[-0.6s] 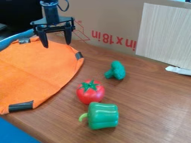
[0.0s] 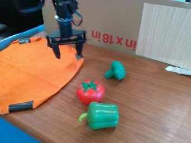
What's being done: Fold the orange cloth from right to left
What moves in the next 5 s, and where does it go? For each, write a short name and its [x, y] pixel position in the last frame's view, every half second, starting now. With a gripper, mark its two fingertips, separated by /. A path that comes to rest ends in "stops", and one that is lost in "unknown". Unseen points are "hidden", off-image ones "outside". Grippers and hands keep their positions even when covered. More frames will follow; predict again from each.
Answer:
orange cloth: [30, 73] [30, 73] [30, 73] [30, 73] [30, 73] [30, 73] [30, 73] [28, 73] [25, 73] [21, 72] [17, 69]
black robot gripper: [59, 59]/[79, 56] [64, 59]/[84, 56] [70, 59]/[89, 56] [72, 60]/[88, 58] [74, 60]/[85, 58] [73, 59]/[81, 58] [73, 58]/[77, 57] [59, 54]/[64, 52] [43, 53]/[48, 51] [27, 53]/[32, 51] [11, 51]/[16, 50]

